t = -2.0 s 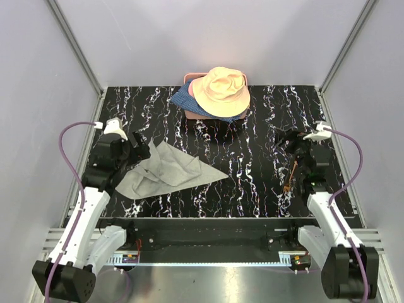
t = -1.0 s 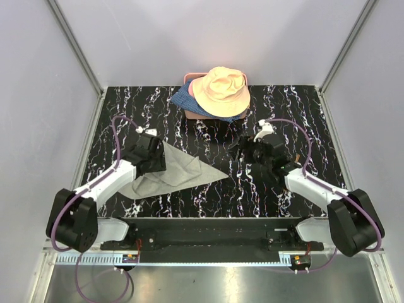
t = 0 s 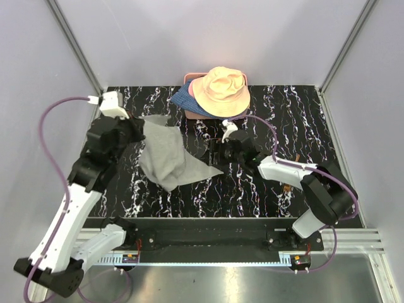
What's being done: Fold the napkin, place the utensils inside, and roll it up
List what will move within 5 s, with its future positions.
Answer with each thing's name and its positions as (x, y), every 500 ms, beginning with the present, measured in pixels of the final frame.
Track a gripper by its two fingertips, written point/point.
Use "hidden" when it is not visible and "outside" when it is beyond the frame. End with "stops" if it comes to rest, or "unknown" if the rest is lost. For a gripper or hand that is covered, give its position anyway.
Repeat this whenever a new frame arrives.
grey cloth napkin: (171, 156) (170, 161) (169, 167) (169, 168) (170, 169) (190, 166) (192, 164) (192, 164) (192, 164) (193, 164) (195, 161)
robot's left gripper: (144, 120)/(144, 120) (145, 126)/(145, 126) (159, 137)/(159, 137) (165, 140)/(165, 140) (167, 143)/(167, 143) (195, 156)/(204, 162) (163, 152)/(180, 151) (164, 160)/(171, 158) (167, 158)/(175, 156) (172, 157)/(172, 157) (169, 149)/(169, 149)
robot's right gripper: (201, 159)/(214, 157) (187, 166)/(200, 160) (177, 146)/(188, 132) (176, 156)/(184, 142) (181, 148)/(181, 148) (231, 133)/(231, 133) (246, 146)/(246, 146) (242, 148)/(242, 148) (241, 149)/(241, 149) (241, 149)/(241, 149) (244, 146)/(244, 146)

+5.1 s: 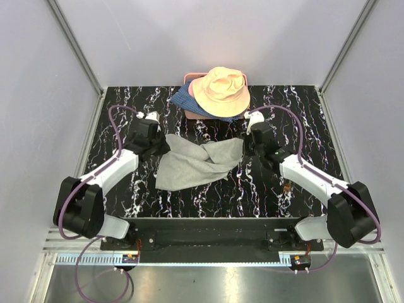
grey cloth napkin: (196, 161) (195, 153) (192, 152) (195, 135) (184, 133) (176, 133) (173, 120) (167, 129) (152, 150) (140, 157) (142, 157)
robot's left gripper: (169, 147)/(169, 147) (157, 137)/(157, 137) (156, 154)/(156, 154) (134, 111)/(134, 111) (86, 92)/(86, 92) (102, 90)/(102, 90) (80, 97)/(80, 97) (67, 98)/(67, 98) (71, 124)/(71, 124) (60, 133)/(80, 120) (111, 138)/(131, 128)
robot's right gripper: (244, 144)/(244, 144) (247, 126)/(247, 126) (245, 144)/(245, 144) (251, 111)/(251, 111) (267, 77)/(267, 77) (245, 82)/(245, 82) (257, 73)/(257, 73) (243, 64)/(243, 64) (183, 89)/(183, 89) (167, 111)/(179, 98) (176, 129)/(189, 118)

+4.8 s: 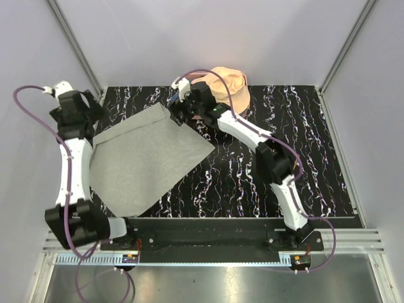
grey cloth napkin: (143, 157) (142, 157) (144, 157) (169, 171) (180, 173) stops
robot's left gripper: (76, 124)/(96, 111) (133, 157)/(151, 148) (161, 173)/(178, 166) (199, 175)/(215, 171) (219, 164)/(236, 161) (203, 157)/(219, 155) (184, 156)/(202, 154) (166, 164)/(184, 160) (160, 161)/(176, 155) stops
robot's right gripper: (172, 118)/(184, 105) (184, 154)/(197, 147) (188, 148)/(201, 145) (197, 138)/(211, 137) (204, 136)/(218, 134) (226, 147)/(243, 146) (228, 173)/(241, 176) (223, 191)/(229, 193) (220, 166)/(225, 167) (226, 197)/(235, 199) (216, 201)/(225, 203)

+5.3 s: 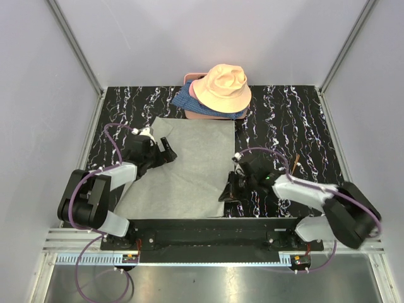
robot's left gripper: (159, 161)/(175, 155) (158, 161)/(174, 155) (153, 130)/(167, 126) (161, 130)/(169, 129) (164, 133)/(167, 132) (162, 131)/(162, 131) (141, 125)/(141, 125) (139, 122)/(147, 118) (141, 119)/(154, 112) (149, 128)/(162, 120) (140, 125)/(154, 116)
robot's right gripper: (220, 200)/(220, 200) (234, 195)/(243, 197) (231, 195)/(240, 196) (230, 185)/(240, 187) (232, 187)/(242, 189) (232, 188)/(242, 190) (231, 188)/(241, 190) (232, 191)/(242, 193) stops

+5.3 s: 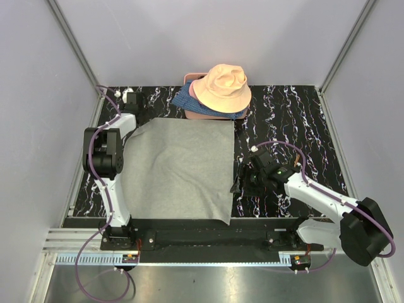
robot's left gripper: (139, 124)/(153, 115) (148, 131)/(162, 123) (144, 130)/(159, 121) (139, 125)/(153, 115) (143, 124)/(157, 115) (146, 129)/(161, 120) (141, 125)/(155, 116) (142, 117)/(158, 109) (197, 157)/(210, 160) (228, 200)/(236, 206) (234, 197)/(242, 201)
robot's right gripper: (231, 191)/(243, 194) (230, 191)/(242, 194) (230, 190)/(242, 193) (230, 189)/(242, 193) (230, 190)/(242, 193) (229, 191)/(241, 194) (229, 190)/(241, 194) (232, 188)/(244, 192) (258, 162)/(269, 168) (263, 155)/(275, 161) (262, 157)/(273, 162)

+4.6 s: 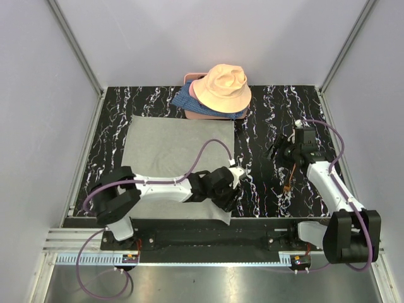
robot's left gripper: (228, 201)/(235, 208) (234, 193)/(241, 198) (236, 201)/(242, 207) (235, 209)/(240, 214) (237, 210)/(242, 215) (241, 211)/(246, 216) (241, 212)/(242, 212) (234, 206)/(234, 206) (229, 200)/(235, 205) (237, 207)/(244, 215) (237, 212)/(243, 220)

